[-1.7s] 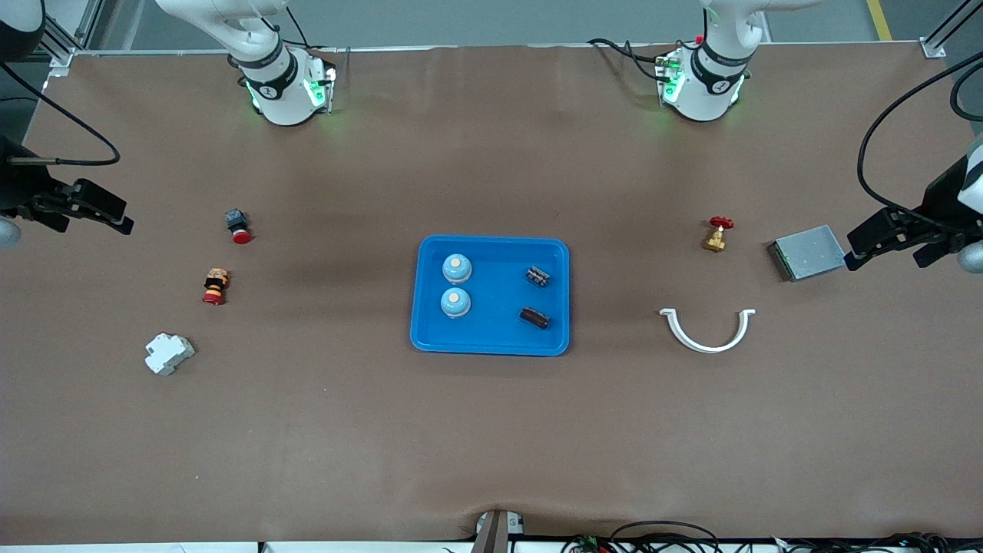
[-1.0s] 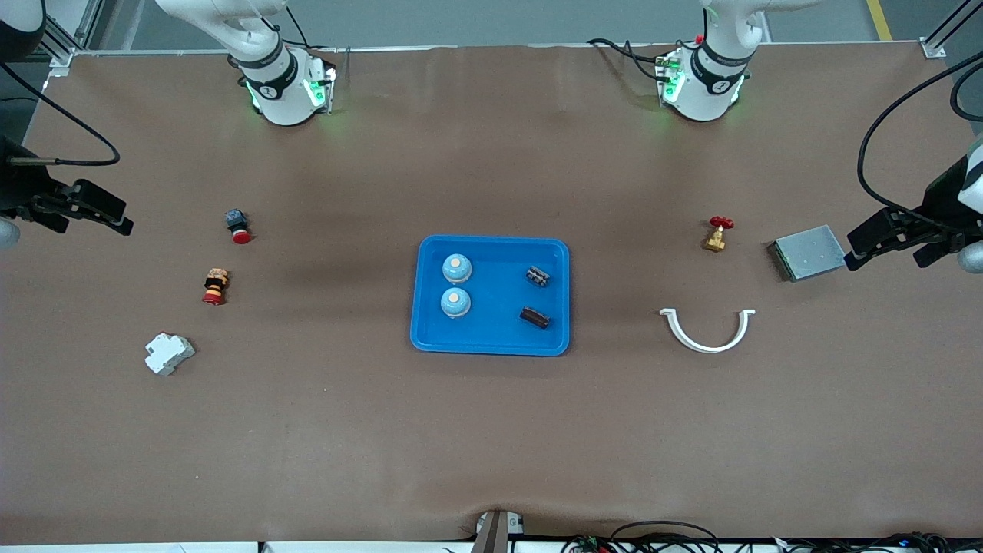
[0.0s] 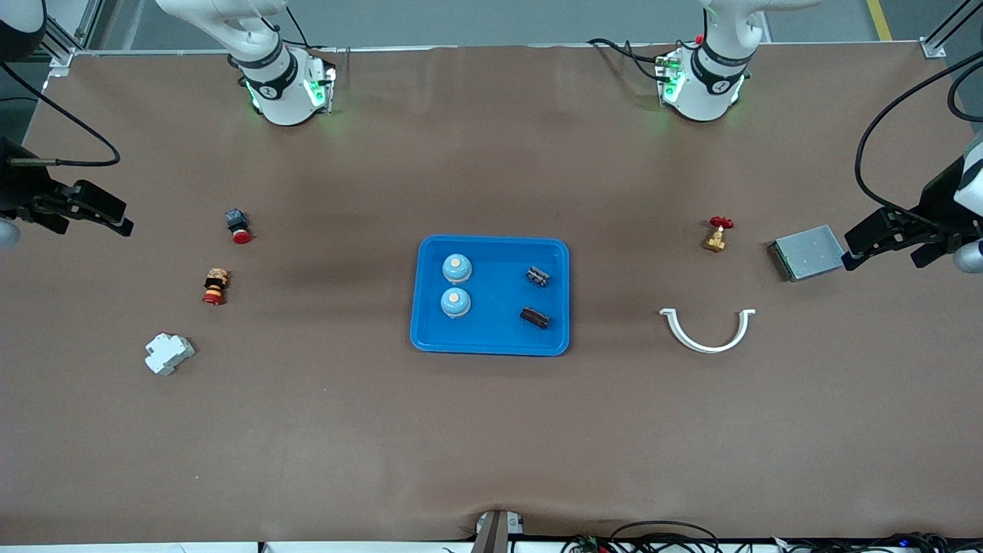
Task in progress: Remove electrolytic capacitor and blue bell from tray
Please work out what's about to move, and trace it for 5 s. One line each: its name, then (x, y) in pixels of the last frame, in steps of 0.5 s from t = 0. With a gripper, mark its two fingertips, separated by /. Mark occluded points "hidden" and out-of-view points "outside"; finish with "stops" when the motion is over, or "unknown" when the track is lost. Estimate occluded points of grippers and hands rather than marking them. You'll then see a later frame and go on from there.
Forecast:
robot's left gripper: (847, 266)/(910, 261) (843, 267)/(905, 262) (829, 276)/(887, 267) (756, 285)/(810, 274) (694, 292)/(743, 274) (629, 313)/(667, 282) (583, 321)/(610, 284) (564, 345)/(582, 305) (538, 343)/(556, 305) (535, 342)/(552, 306) (528, 335)/(546, 300)
robot's right gripper: (69, 229)/(129, 231) (69, 229)/(129, 231) (69, 229)/(129, 231) (70, 232)/(129, 234) (71, 232)/(130, 234) (70, 232)/(130, 234) (72, 233)/(132, 235) (121, 247)/(175, 251) (230, 257)/(275, 271) (298, 252)/(340, 269) (367, 256)/(405, 276)

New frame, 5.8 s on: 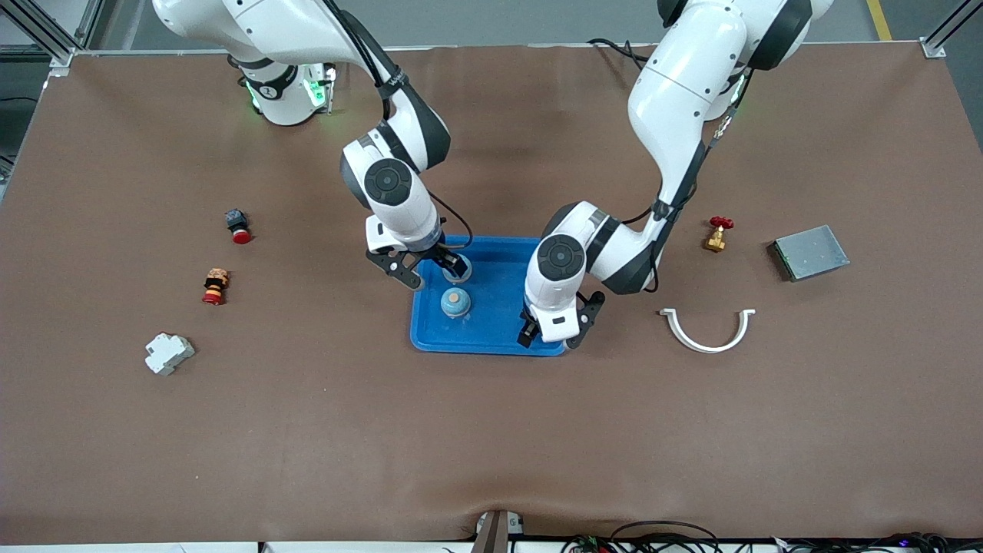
light blue bell: (456, 269) (456, 269) (456, 269) (456, 268) (456, 265) (456, 263) (402, 262) (335, 262) (275, 262) (281, 268) (287, 273)
dark brown electrolytic capacitor: (536, 318) (536, 318) (536, 318) (537, 320) (538, 325) (539, 329) (592, 316) (656, 300) (713, 285) (704, 296) (708, 300)
robot's left gripper: (530, 334)/(549, 301) (529, 336)/(548, 302) (529, 335)/(546, 304) (534, 327)/(540, 316) (534, 329)/(540, 318) (536, 337)/(543, 325) (587, 322)/(596, 310) (673, 290)/(685, 281) (711, 293)/(722, 285) (697, 300)/(708, 293) (705, 302)/(716, 295)
robot's right gripper: (422, 252)/(455, 272) (431, 255)/(462, 275) (436, 255)/(466, 276) (441, 257)/(470, 277) (452, 260)/(473, 274) (450, 251)/(472, 266) (391, 249)/(416, 262) (306, 247)/(333, 253) (262, 256)/(288, 258) (267, 265)/(292, 266) (273, 269)/(298, 272)

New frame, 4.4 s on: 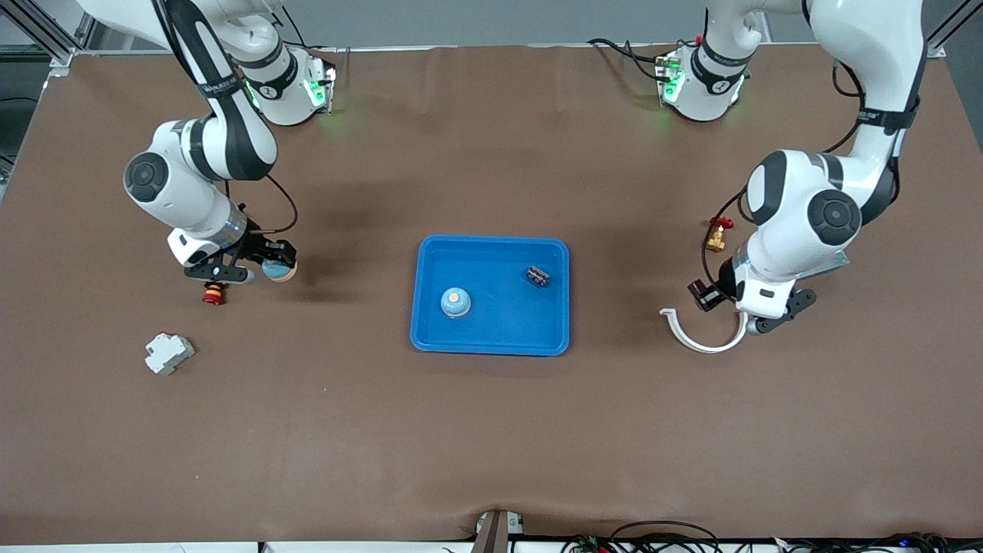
robot's left gripper: (700, 300)/(711, 293) (703, 301)/(713, 294) (700, 306)/(710, 299) (703, 307)/(713, 300) (698, 313)/(721, 298) (688, 313)/(721, 286) (623, 312)/(654, 280) (559, 308)/(588, 275) (539, 320)/(560, 284) (526, 317)/(545, 282) (523, 312)/(542, 278)
robot's right gripper: (265, 262)/(291, 264) (273, 269)/(297, 271) (274, 269)/(298, 271) (274, 270)/(298, 273) (271, 272)/(301, 276) (279, 274)/(314, 281) (345, 268)/(380, 282) (382, 269)/(415, 287) (421, 277)/(453, 297) (435, 284)/(466, 306) (436, 289)/(466, 312)

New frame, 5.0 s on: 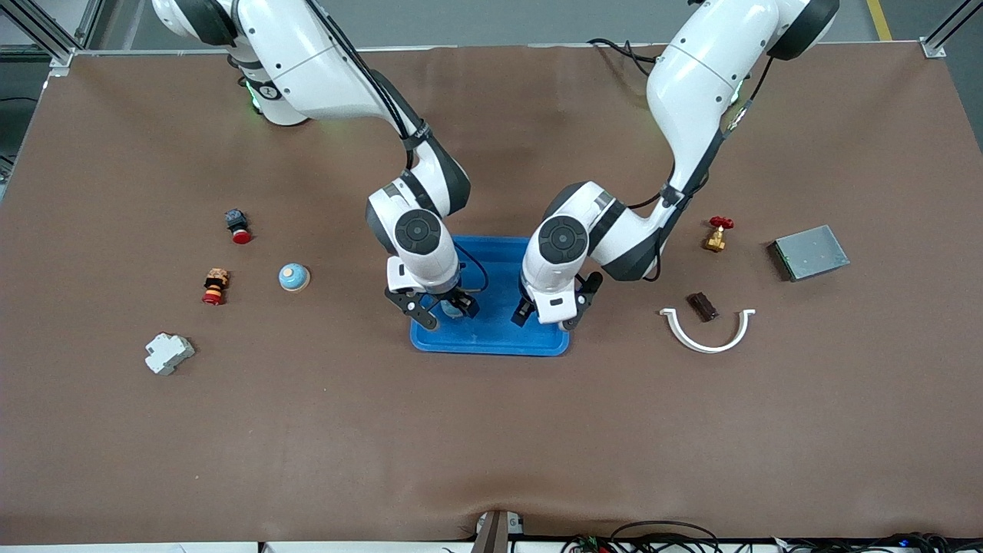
light blue bell: (455, 303) (455, 303) (455, 303) (448, 298) (421, 293) (374, 287) (350, 283) (332, 283) stops
black capacitor with gray stripe: hidden hidden hidden hidden hidden hidden (636, 355) (684, 365) (704, 372) (712, 377) (710, 378)
robot's left gripper: (523, 313)/(542, 279) (520, 304)/(540, 271) (522, 299)/(541, 266) (526, 295)/(538, 273) (529, 291)/(536, 279) (550, 312)/(557, 299) (621, 351)/(628, 337) (689, 368)/(696, 354) (706, 375)/(713, 362) (712, 379)/(718, 366) (708, 383)/(714, 370)
robot's right gripper: (436, 289)/(466, 311) (440, 291)/(470, 313) (447, 296)/(468, 311) (447, 290)/(469, 306) (409, 285)/(434, 300) (359, 282)/(385, 294) (338, 278)/(363, 286) (320, 279)/(345, 286) (316, 282)/(340, 289) (318, 282)/(343, 288) (321, 278)/(351, 287)

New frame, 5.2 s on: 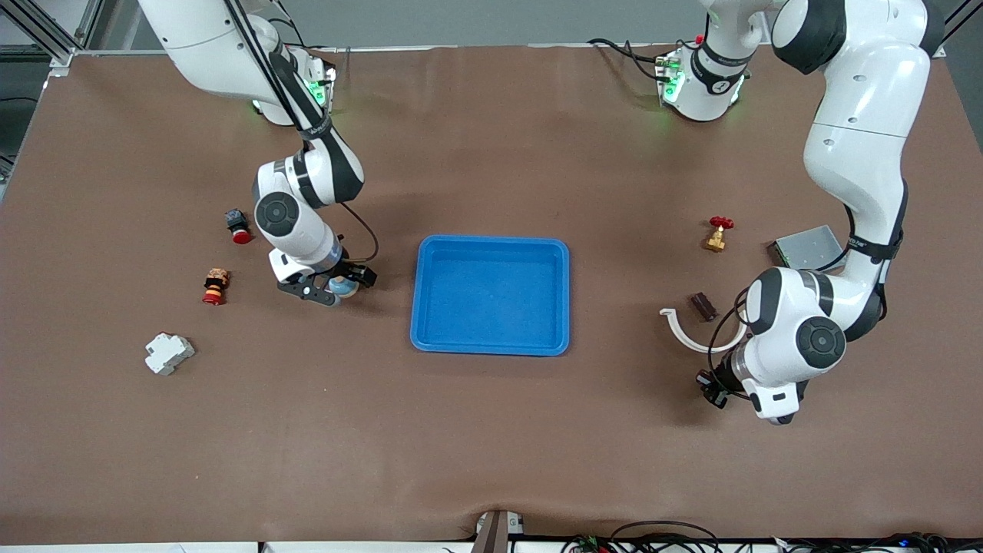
robot's left gripper: (708, 383)/(713, 370) (707, 391)/(718, 366) (721, 400)/(742, 366) (754, 397)/(784, 369) (806, 367)/(851, 350) (844, 339)/(898, 326) (887, 301)/(949, 287) (893, 293)/(954, 282) (891, 284)/(953, 276) (867, 281)/(928, 271) (860, 276)/(922, 263)
robot's right gripper: (331, 273)/(366, 284) (327, 264)/(366, 277) (296, 264)/(337, 278) (226, 260)/(275, 265) (135, 247)/(188, 248) (81, 227)/(138, 227) (51, 207)/(110, 209) (38, 186)/(99, 188) (28, 180)/(91, 182) (21, 177)/(84, 179) (11, 177)/(75, 180)

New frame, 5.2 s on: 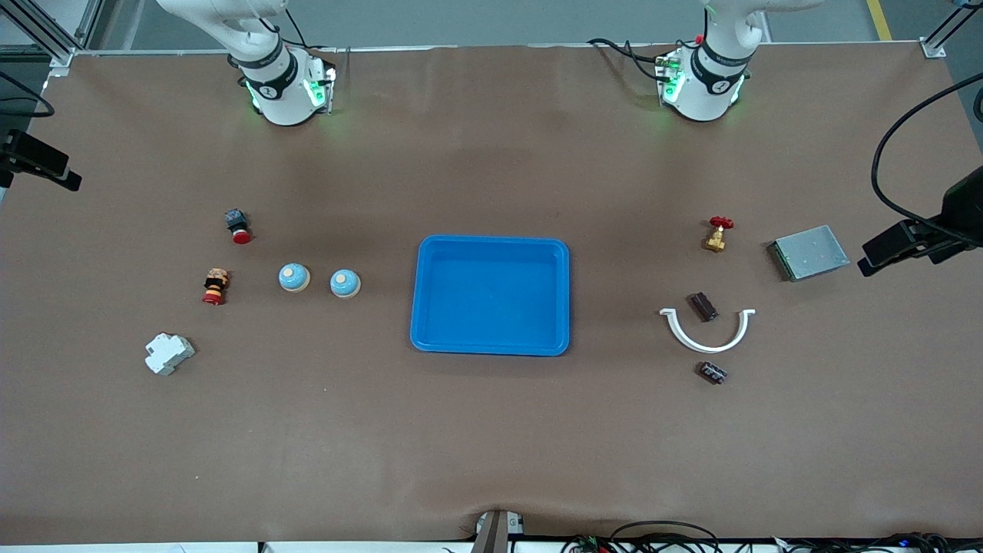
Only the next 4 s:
robot's left gripper: (864, 270)/(926, 257) (865, 246)/(929, 235) (868, 235)/(933, 225) (862, 235)/(926, 226) (871, 235)/(935, 225) (864, 238)/(928, 228) stops
robot's right gripper: (15, 183)/(78, 185) (19, 188)/(82, 191) (24, 186)/(86, 189) (24, 189)/(87, 188) (22, 191)/(85, 192) (32, 193)/(93, 192) (38, 194)/(99, 192) (45, 195)/(106, 193) (50, 200)/(113, 196)

